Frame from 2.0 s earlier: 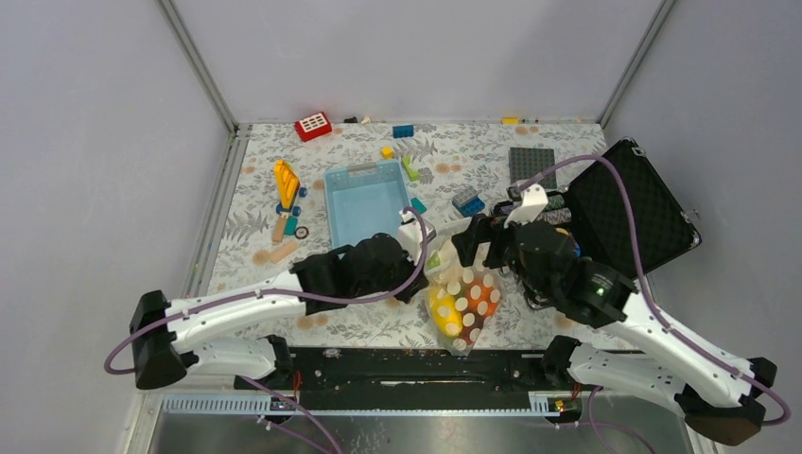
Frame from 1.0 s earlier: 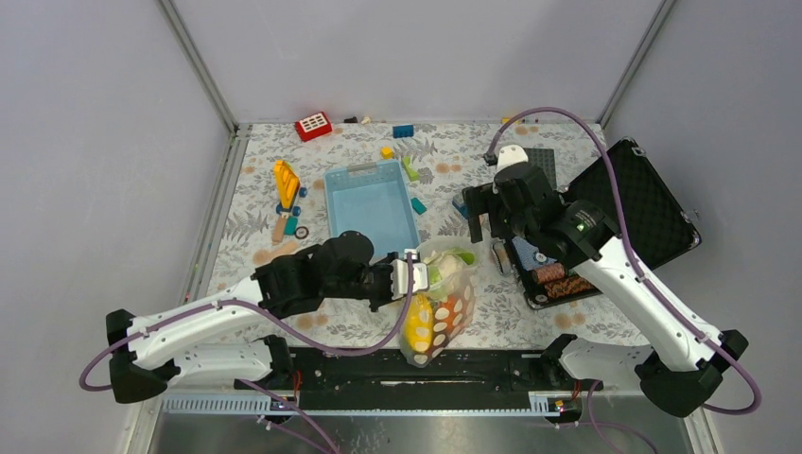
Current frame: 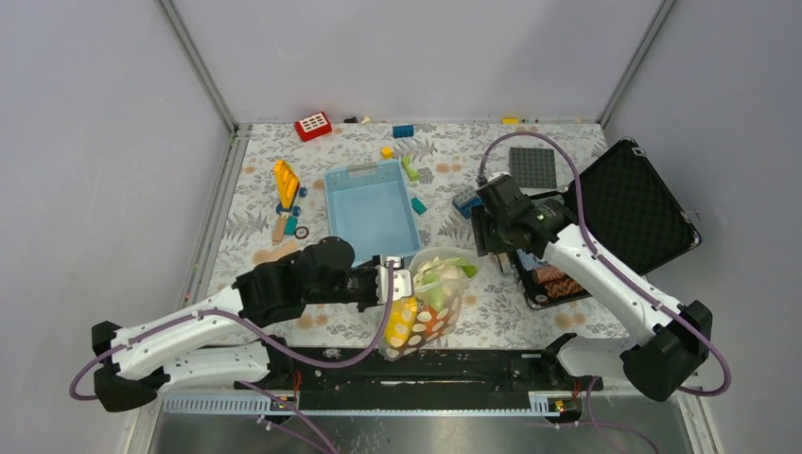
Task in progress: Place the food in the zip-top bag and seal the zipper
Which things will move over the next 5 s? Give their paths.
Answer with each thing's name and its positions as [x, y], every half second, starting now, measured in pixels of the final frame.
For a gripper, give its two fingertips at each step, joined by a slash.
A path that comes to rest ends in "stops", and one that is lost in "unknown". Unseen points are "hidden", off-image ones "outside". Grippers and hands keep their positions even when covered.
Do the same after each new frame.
clear polka-dot zip-top bag with toy food: [427, 301] [425, 300] [426, 300] [425, 297] [424, 300] [432, 301] [451, 292] [468, 283] [485, 270] stops
left gripper: [410, 277]/[410, 282] [410, 277]/[410, 282] [402, 275]/[402, 280] [402, 272]/[402, 277] [402, 273]/[402, 278] [404, 272]/[404, 277] [420, 271]/[420, 276] [420, 272]/[426, 287] [411, 271]/[429, 305] [430, 248]/[445, 278] [448, 228]/[460, 253]
right gripper: [481, 256]/[495, 255] [479, 263]/[489, 265] [489, 276]/[496, 277] [489, 280]/[500, 281] [477, 279]/[492, 281] [494, 263]/[500, 269] [511, 252]/[514, 257] [525, 253]/[526, 259] [537, 260]/[538, 267] [538, 264]/[540, 270] [540, 267]/[541, 273]

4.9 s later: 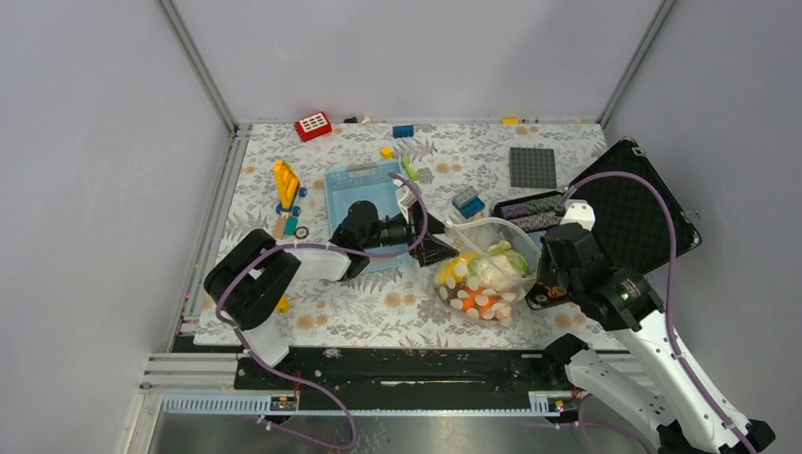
clear polka-dot zip-top bag with toy food: [485, 271] [486, 271] [487, 272] [479, 274] [467, 282] [455, 294] [443, 305] stops
left gripper: [447, 228]/[459, 253] [456, 235]/[463, 249] [459, 240]/[463, 247] [446, 251]/[447, 256] [435, 261]/[435, 266] [430, 268]/[429, 274] [425, 276]/[424, 281] stops
right gripper: [540, 267]/[541, 273] [541, 268]/[542, 274] [543, 269]/[544, 275] [544, 261]/[545, 267] [522, 254]/[523, 264] [475, 252]/[476, 272] [428, 251]/[428, 279] [421, 252]/[419, 274] [418, 259]/[416, 272] [417, 266]/[416, 274] [418, 268]/[417, 275]

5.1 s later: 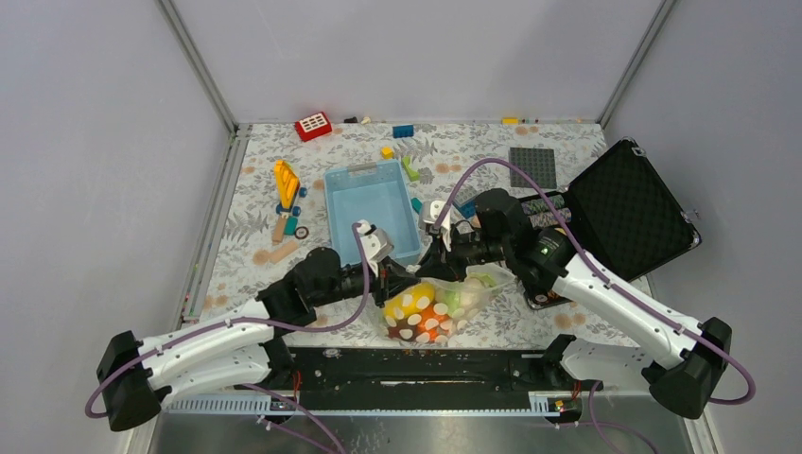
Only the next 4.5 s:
clear polka-dot zip-top bag with toy food: [439, 306] [430, 303] [420, 297] [408, 292] [403, 291] [414, 295] [425, 299] [459, 295] [455, 271] [455, 270]
left gripper: [420, 277]/[419, 282] [412, 274]/[410, 279] [395, 268]/[393, 273] [375, 262]/[373, 267] [366, 259]/[363, 264] [376, 262]/[373, 267] [386, 265]/[383, 270] [426, 258]/[427, 265] [416, 226]/[419, 251] [294, 210]/[325, 239]
right gripper: [419, 268]/[417, 275] [424, 268]/[421, 273] [432, 266]/[430, 271] [442, 264]/[440, 270] [457, 266]/[457, 271] [475, 273]/[475, 279] [493, 280]/[494, 287] [520, 262]/[522, 269] [510, 234]/[509, 259] [538, 238]/[527, 262]

